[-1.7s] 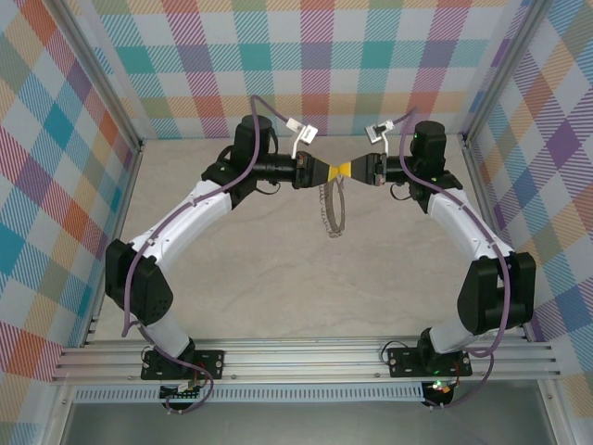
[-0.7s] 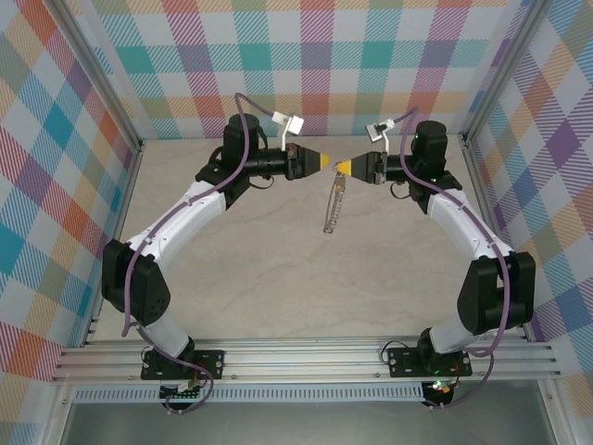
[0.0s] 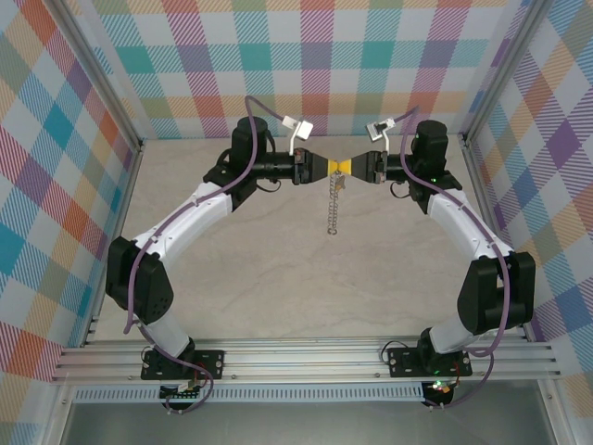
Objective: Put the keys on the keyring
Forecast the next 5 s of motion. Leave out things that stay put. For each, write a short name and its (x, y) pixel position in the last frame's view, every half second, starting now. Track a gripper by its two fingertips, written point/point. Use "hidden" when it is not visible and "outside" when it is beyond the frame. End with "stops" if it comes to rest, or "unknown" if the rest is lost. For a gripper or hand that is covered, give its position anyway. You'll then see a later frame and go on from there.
metal keyring plate with small rings: (334, 202) (335, 202) (337, 201) (341, 197) (335, 196) (336, 192) (335, 193) (328, 190) (321, 187) (340, 195) (345, 199)
robot's right gripper: (339, 167)/(339, 167) (339, 167)/(339, 167) (342, 166)/(342, 167) (359, 165)/(361, 166) (348, 172)/(350, 172) (345, 171)/(348, 171) (345, 172)/(345, 172) (338, 172)/(338, 172) (331, 172)/(332, 172) (347, 169)/(353, 168) (361, 169)/(366, 169)

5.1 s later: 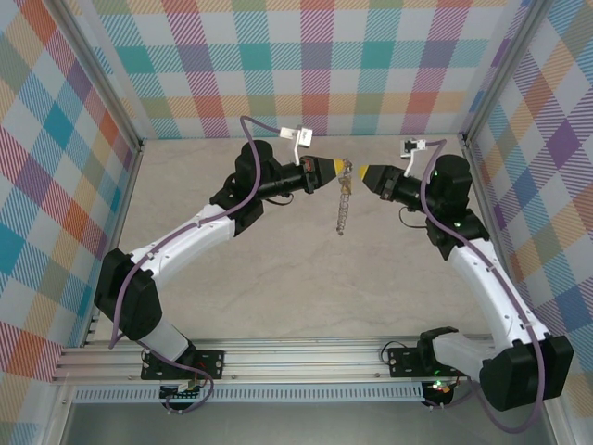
metal keyring plate with small rings: (345, 199) (339, 197) (335, 197) (337, 199) (347, 199) (345, 199) (342, 199) (341, 198) (339, 200) (335, 207) (335, 206)
robot's left gripper: (342, 164)/(343, 164) (343, 162)/(343, 162) (343, 162)/(343, 162) (344, 160)/(344, 160) (345, 160)/(345, 160) (345, 159)/(345, 159) (345, 158)/(345, 158) (342, 157)/(346, 159) (320, 146)/(328, 150) (329, 159)/(332, 163) (333, 167)/(335, 171)
robot's right gripper: (359, 169)/(363, 170) (344, 171)/(345, 172) (347, 177)/(348, 178) (354, 168)/(357, 169) (350, 164)/(351, 165) (349, 162)/(349, 163) (349, 162)/(349, 162) (349, 161)/(349, 161) (348, 164)/(348, 164) (344, 171)/(344, 171) (344, 172)/(344, 172)

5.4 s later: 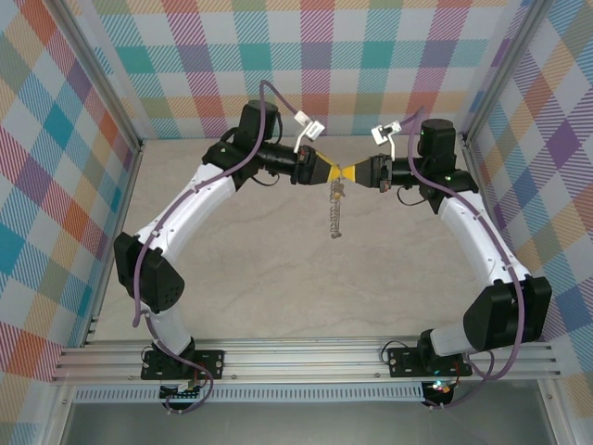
metal keyring plate with small rings: (335, 206) (332, 210) (336, 201) (341, 189) (344, 186) (346, 185) (339, 185) (333, 184) (337, 182) stops
key with yellow tag: (338, 188) (338, 189) (340, 182) (343, 172) (344, 169) (345, 168) (344, 166) (344, 165) (346, 163) (348, 161) (351, 159)
robot's left gripper: (337, 171)/(339, 174) (340, 173)/(341, 175) (342, 170)/(342, 170) (341, 161)/(341, 161) (346, 157)/(346, 157) (340, 154)/(340, 154) (341, 145)/(341, 145) (344, 148)/(344, 148) (346, 145)/(346, 145) stops
robot's right gripper: (344, 172)/(344, 172) (343, 172)/(343, 172) (345, 169)/(345, 168) (359, 176)/(364, 175) (337, 180)/(342, 180) (342, 185)/(350, 183) (357, 179)/(370, 176) (346, 175)/(357, 167) (343, 173)/(351, 166) (343, 167)/(346, 165) (347, 168)/(347, 168)

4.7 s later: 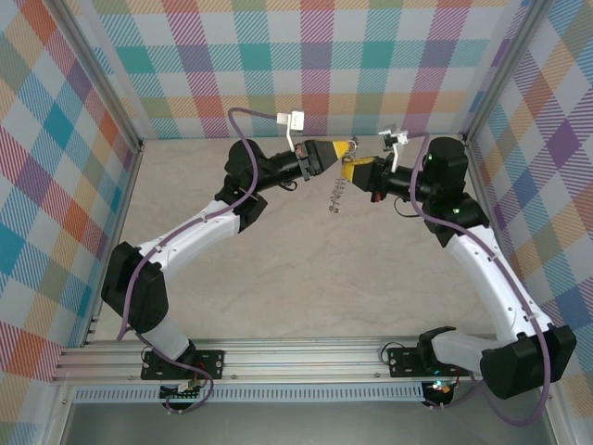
metal keyring plate with small rings: (343, 179) (338, 180) (344, 188) (345, 189) (340, 190) (338, 193) (347, 192) stops
key with yellow tag: (349, 160) (351, 159) (350, 164) (355, 170) (356, 172) (355, 169) (355, 164) (354, 162) (354, 169) stops
robot's left gripper: (348, 145)/(348, 145) (348, 145)/(348, 145) (347, 151)/(347, 151) (346, 160)/(346, 160) stops
robot's right gripper: (345, 167)/(345, 167) (345, 169)/(345, 169) (346, 174)/(346, 174) (350, 176)/(351, 176) (355, 176)/(355, 176) (354, 171)/(354, 171) (354, 166)/(354, 166) (355, 162)/(355, 162) (355, 169)/(355, 169) (350, 173)/(350, 173) (352, 173)/(352, 173)

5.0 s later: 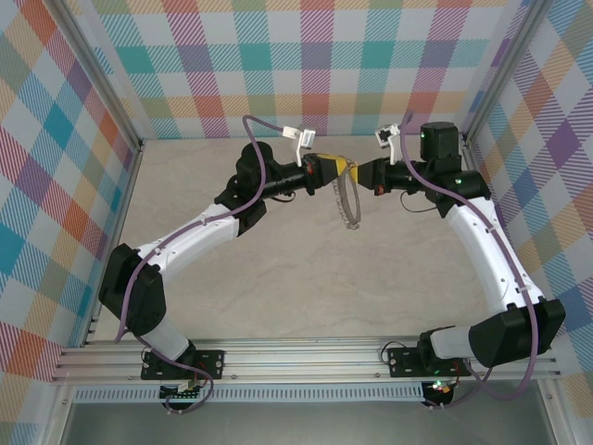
metal keyring plate with small rings: (347, 195) (346, 191) (344, 189) (347, 181) (344, 180) (338, 194) (329, 211) (324, 224) (324, 231) (324, 233) (324, 236)
key with yellow tag: (353, 172) (354, 161) (354, 159) (356, 160) (353, 163) (350, 180) (351, 208) (350, 233) (348, 247) (346, 256) (345, 264)
robot's left gripper: (345, 163)/(345, 163) (345, 161)/(345, 161) (345, 159)/(345, 159) (342, 167)/(349, 172) (311, 163)/(322, 167) (289, 162)/(302, 165) (290, 169)/(302, 170) (291, 173)/(303, 173) (293, 175)/(304, 175) (286, 178)/(305, 178) (207, 169)/(244, 170)
robot's right gripper: (352, 173)/(352, 173) (354, 163)/(354, 163) (354, 160)/(354, 160) (357, 160)/(357, 160) (355, 166)/(355, 166) (350, 165)/(350, 165) (350, 214)/(350, 214) (349, 234)/(350, 234) (343, 255)/(349, 257) (349, 231)/(375, 234) (392, 187)/(427, 195)

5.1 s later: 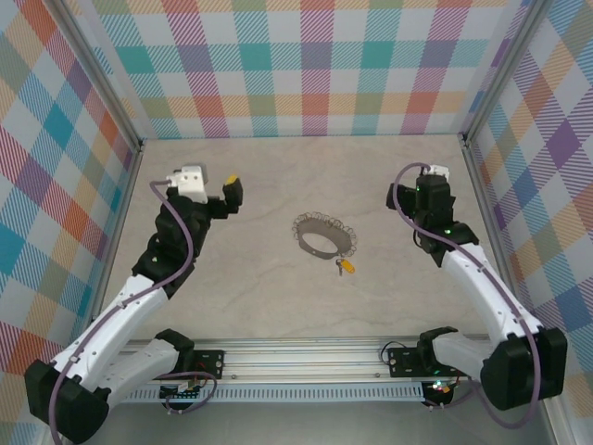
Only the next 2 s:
robot's left gripper: (193, 177)/(231, 176) (179, 233)/(212, 229) (188, 219)/(218, 216) stops
robot's right gripper: (399, 188)/(435, 196) (403, 213)/(435, 217) (397, 215)/(428, 218) stops

